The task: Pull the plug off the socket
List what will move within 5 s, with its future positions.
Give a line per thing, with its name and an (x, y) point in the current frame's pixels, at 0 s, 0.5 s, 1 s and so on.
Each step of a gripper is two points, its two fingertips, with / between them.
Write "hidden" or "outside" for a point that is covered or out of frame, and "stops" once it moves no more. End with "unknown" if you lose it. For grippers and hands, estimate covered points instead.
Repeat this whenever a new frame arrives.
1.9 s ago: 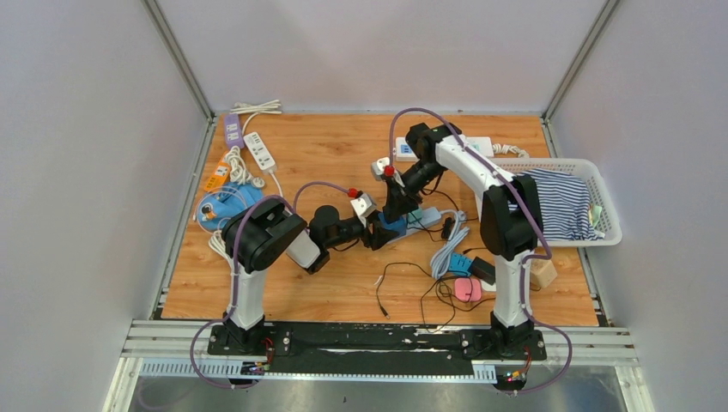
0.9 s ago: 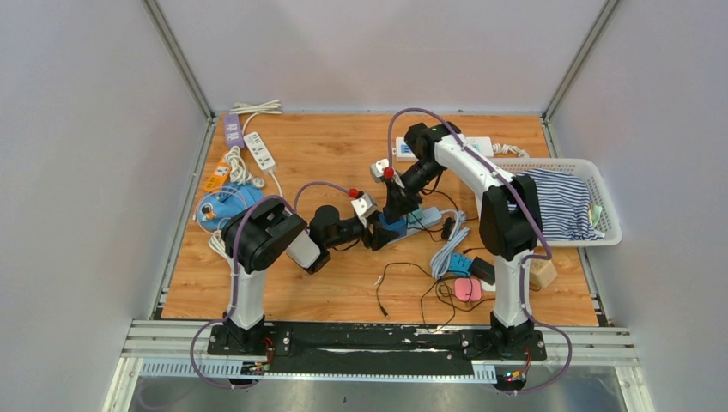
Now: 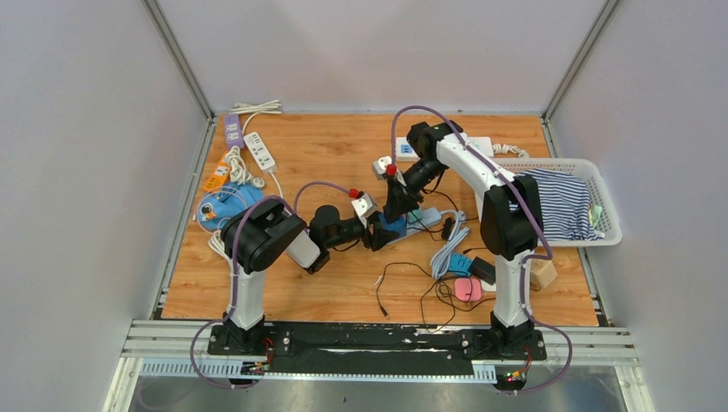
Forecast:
robot's right gripper: (391, 218)/(387, 212) (391, 225)/(387, 219) (395, 223)/(391, 216) (400, 223)/(396, 216) (401, 218)/(397, 211) (402, 207)/(398, 198) (407, 202)/(403, 192) (427, 179)/(426, 167) (429, 205)/(429, 196) (395, 216)/(393, 208) (391, 214)/(389, 206)

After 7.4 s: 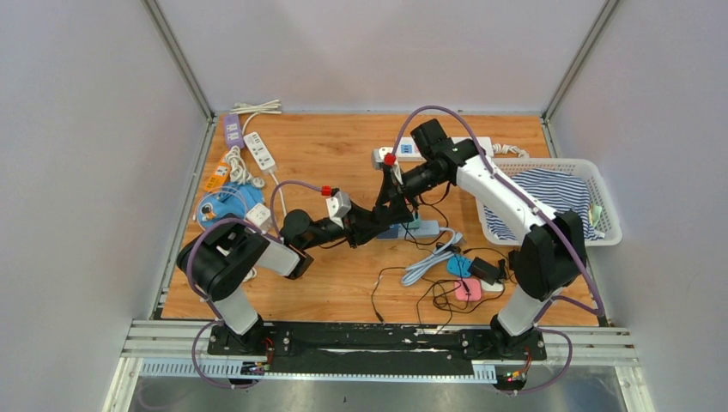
light blue power strip: (408, 230) (404, 229) (400, 227) (396, 226) (392, 224) (387, 223) (383, 222) (379, 220) (375, 219) (370, 218) (366, 216)
blue cube plug: (388, 226) (384, 223) (380, 220) (376, 217) (371, 214) (367, 211) (363, 208) (359, 205) (355, 202) (351, 199) (347, 196)
robot's left gripper: (387, 218)/(389, 226) (374, 215)/(377, 221) (350, 201)/(354, 208) (348, 202)/(353, 208) (351, 204)/(356, 210) (350, 203)/(355, 209) (344, 201)/(349, 207) (338, 204)/(344, 210) (329, 202)/(335, 207) stops
robot's right gripper: (380, 225)/(376, 206) (400, 214)/(398, 191) (390, 229)/(389, 207) (373, 226)/(373, 226) (372, 201)/(372, 201) (363, 222)/(363, 222) (372, 251)/(365, 234) (376, 243)/(373, 224) (383, 248)/(380, 231) (382, 278)/(371, 264) (370, 285)/(363, 277)

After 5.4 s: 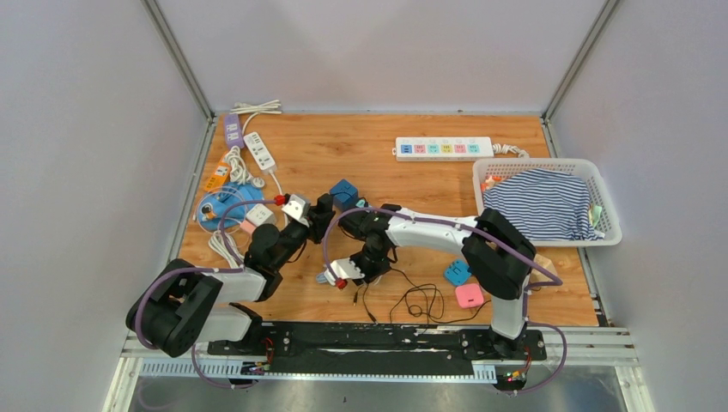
robot's left gripper: (328, 206)/(334, 210) (327, 205)/(333, 209) (318, 202)/(325, 205) (280, 190)/(288, 191) (302, 196)/(310, 199) (301, 195)/(309, 198) (301, 195)/(309, 198) (302, 198)/(310, 200) (286, 199)/(294, 199) (267, 188)/(275, 187) (260, 158)/(270, 159)
robot's right gripper: (370, 282)/(369, 281) (368, 273)/(368, 273) (381, 231)/(380, 216) (379, 230)/(378, 213) (379, 221)/(383, 200) (382, 215)/(392, 200) (388, 209)/(388, 209) (403, 228)/(403, 227) (374, 233)/(376, 224) (379, 234)/(381, 217) (403, 217)/(406, 200)

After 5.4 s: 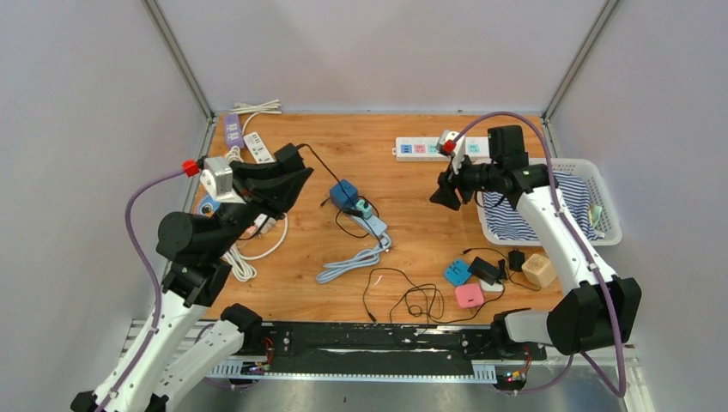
black power adapter: (288, 156) (376, 185) (440, 203) (461, 220) (461, 236) (457, 245) stops
robot's left gripper: (306, 159)/(312, 166) (398, 196)/(403, 203) (445, 211)/(449, 218) (466, 218)/(470, 225) (450, 229)/(463, 255) (390, 202)/(411, 233) (340, 191)/(368, 212) (321, 185)/(351, 197) (312, 190)/(343, 199) (308, 189)/(340, 198) (306, 190)/(338, 198)
robot's right gripper: (430, 199)/(437, 183) (445, 189)/(455, 176) (464, 180)/(477, 169) (480, 171)/(495, 163) (474, 175)/(489, 167) (435, 195)/(441, 176) (394, 200)/(396, 183) (368, 219)/(374, 203) (362, 216)/(372, 203) (362, 218)/(371, 208) (362, 210)/(366, 205)

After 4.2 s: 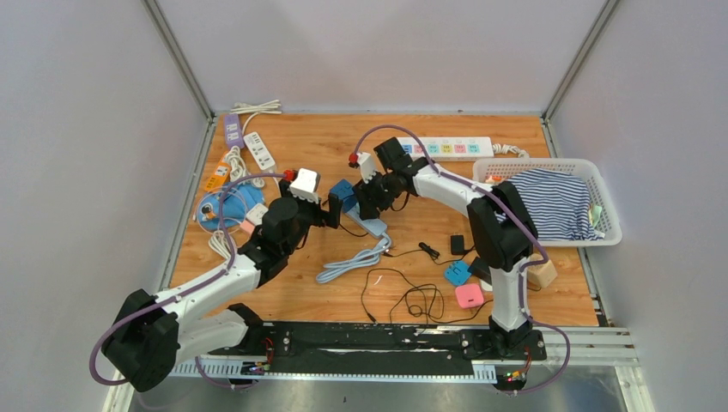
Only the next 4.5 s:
light blue power strip: (363, 215) (363, 215) (366, 213) (373, 211) (383, 210) (392, 208) (392, 210) (392, 211) stops
blue cube plug: (344, 193) (344, 193) (345, 194) (352, 195) (362, 195) (372, 196) (371, 197) stops
robot's left gripper: (310, 189)/(341, 199) (307, 189)/(339, 198) (306, 191)/(338, 199) (308, 194)/(339, 201) (305, 200)/(334, 205) (337, 200)/(360, 211) (352, 193)/(375, 208) (351, 190)/(375, 203) (356, 193)/(378, 205) (358, 196)/(376, 205)
robot's right gripper: (361, 218)/(370, 207) (361, 216)/(370, 206) (363, 210)/(367, 204) (392, 203)/(395, 196) (395, 206)/(396, 199) (394, 207)/(395, 200) (393, 209)/(395, 202) (393, 209)/(394, 202) (390, 212)/(392, 205) (387, 213)/(388, 206)

